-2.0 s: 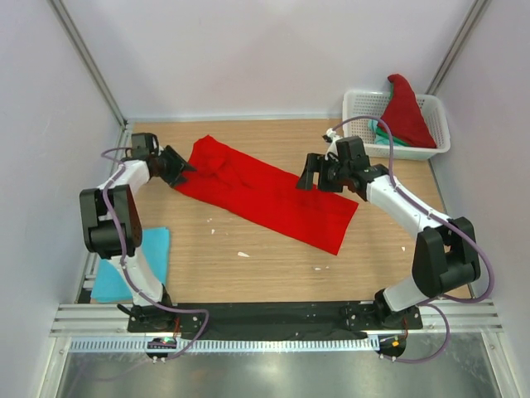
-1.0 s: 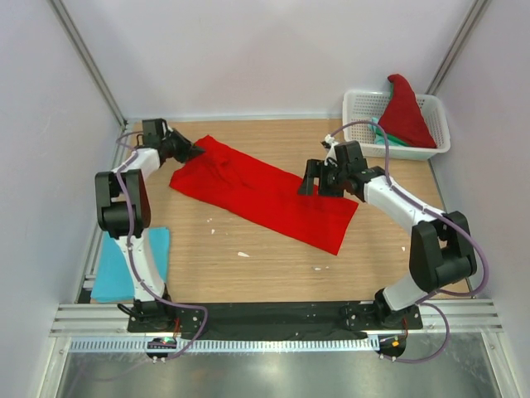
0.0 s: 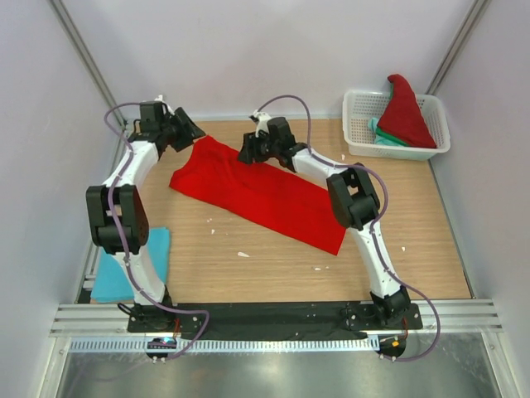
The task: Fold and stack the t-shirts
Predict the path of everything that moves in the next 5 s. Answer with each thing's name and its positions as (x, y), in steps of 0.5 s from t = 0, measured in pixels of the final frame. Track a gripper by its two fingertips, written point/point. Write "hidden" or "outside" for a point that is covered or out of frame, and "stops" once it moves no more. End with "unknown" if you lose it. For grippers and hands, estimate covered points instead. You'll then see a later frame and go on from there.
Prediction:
robot's left gripper: (195, 142)/(205, 134) (208, 156)/(213, 151) (209, 163)/(214, 158) (206, 162)/(211, 154) (207, 166)/(211, 157) (188, 168)/(193, 157) (196, 174)/(202, 163) (195, 169)/(201, 160) (203, 172)/(210, 165) stops
robot's right gripper: (238, 159)/(248, 155) (233, 167)/(236, 165) (224, 164)/(230, 160) (230, 162)/(230, 162) (233, 152)/(233, 152) (226, 188)/(229, 185) (248, 150)/(257, 152) (229, 173)/(234, 177) (232, 176)/(239, 179) (229, 185)/(235, 188) (238, 172)/(238, 173)

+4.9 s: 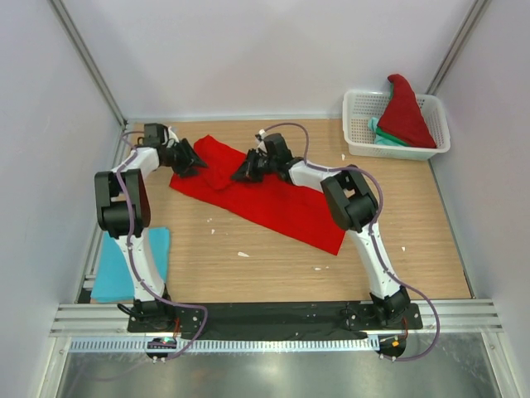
robot's left gripper: (200, 172)/(207, 166) (212, 169)/(216, 163) (211, 177)/(218, 168) (211, 173)/(218, 164) (216, 174)/(224, 165) (219, 174)/(223, 168) (216, 164)/(216, 164) (198, 158)/(198, 158) (193, 163)/(193, 163) (191, 177)/(195, 174) (189, 163)/(198, 156)
robot's right gripper: (232, 179)/(233, 179) (240, 155)/(240, 155) (239, 159)/(239, 160) (240, 158)/(240, 158) (241, 157)/(241, 158) (241, 159)/(241, 159) (242, 167)/(242, 167) (230, 181)/(231, 181) (226, 196)/(226, 196) (227, 198)/(230, 200) (235, 180)/(242, 185)

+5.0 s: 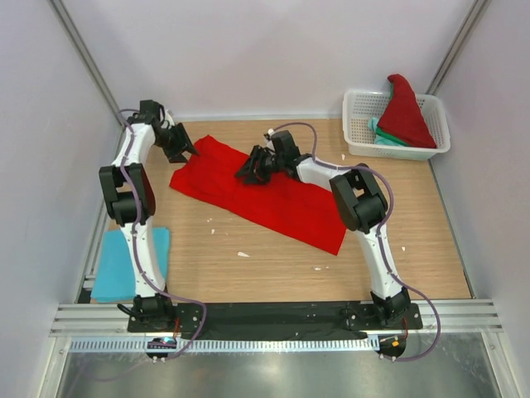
red t-shirt: (264, 195) (264, 195) (264, 195) (264, 195) (265, 196) (266, 196) (267, 195) (267, 194) (260, 197) (253, 200) (253, 201)
robot's left gripper: (189, 161)/(199, 154) (197, 167)/(205, 161) (202, 165)/(206, 162) (203, 165)/(206, 162) (207, 166)/(207, 165) (199, 163)/(204, 159) (204, 161)/(207, 159) (215, 181)/(219, 178) (219, 164)/(223, 162) (232, 153)/(238, 152) (222, 132)/(234, 128)
robot's right gripper: (235, 177)/(242, 183) (234, 174)/(240, 178) (235, 175)/(240, 179) (235, 178)/(238, 180) (243, 184)/(243, 184) (243, 181)/(244, 182) (252, 174)/(260, 177) (291, 200)/(302, 198) (284, 218)/(306, 207) (245, 244)/(270, 236) (283, 202)/(310, 200)

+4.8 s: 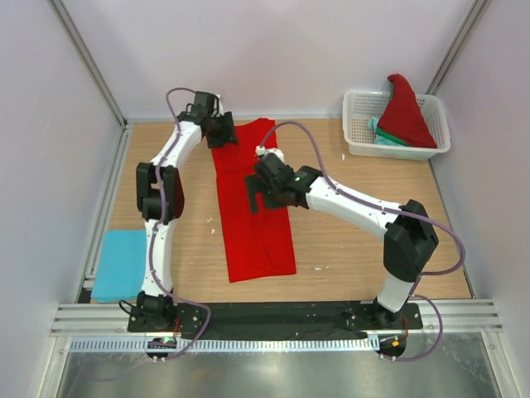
red t-shirt: (253, 201) (253, 201) (253, 201) (253, 201) (253, 201) (253, 201) (253, 201) (253, 204) (252, 197) (250, 179) (250, 176)
robot's left gripper: (226, 146)/(239, 143) (242, 163)/(252, 159) (231, 188)/(245, 185) (213, 268)/(230, 260) (218, 274)/(230, 267) (222, 279)/(233, 272) (232, 279)/(233, 277) (227, 281)/(227, 281) (226, 268)/(226, 268) (220, 198)/(221, 198) (224, 189)/(224, 189)
robot's right gripper: (255, 207)/(283, 201) (303, 215)/(330, 216) (295, 250)/(313, 254) (291, 263)/(301, 265) (284, 268)/(292, 270) (285, 269)/(293, 271) (286, 270)/(291, 271) (291, 277)/(291, 277) (287, 265)/(287, 265) (277, 192)/(277, 192) (276, 183)/(276, 183)

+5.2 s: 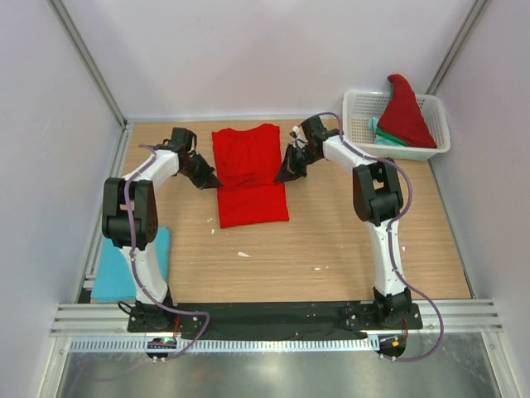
red t-shirt: (250, 176) (251, 173) (251, 172) (251, 172) (251, 172) (252, 171) (252, 170) (252, 172) (250, 178) (252, 183) (264, 190)
robot's left gripper: (222, 186)/(222, 186) (224, 184)/(224, 184) (218, 178)/(224, 172) (234, 172)/(236, 170) (245, 176)/(246, 174) (241, 171)/(245, 166) (254, 193)/(254, 193) (246, 214)/(246, 214) (237, 225)/(238, 223) (232, 220)/(232, 220) (218, 241)/(225, 234)
robot's right gripper: (276, 182)/(276, 182) (279, 178)/(279, 178) (278, 170)/(282, 173) (276, 172)/(278, 173) (261, 174)/(263, 176) (273, 167)/(277, 171) (259, 201)/(259, 201) (272, 218)/(273, 219) (293, 229)/(294, 230) (255, 213)/(256, 214) (289, 231)/(294, 234)

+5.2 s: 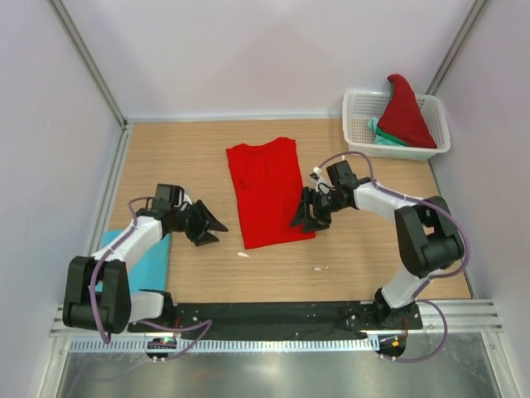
red t-shirt: (270, 194) (270, 194) (270, 194) (270, 194) (270, 194) (270, 194) (269, 197) (266, 219) (262, 231) (258, 225) (257, 223)
robot's left gripper: (219, 238)/(226, 229) (239, 252)/(245, 238) (245, 248)/(248, 237) (245, 252)/(247, 236) (246, 252)/(247, 238) (247, 247)/(248, 241) (242, 243)/(242, 243) (229, 261)/(229, 261) (212, 275)/(212, 275) (211, 222)/(211, 222) (226, 195)/(226, 195)
robot's right gripper: (291, 225)/(302, 230) (306, 230)/(317, 241) (308, 225)/(316, 235) (309, 227)/(315, 237) (310, 230)/(315, 239) (310, 230)/(312, 236) (310, 237)/(310, 237) (302, 266)/(302, 266) (294, 274)/(294, 274) (289, 230)/(289, 230) (295, 216)/(295, 216)

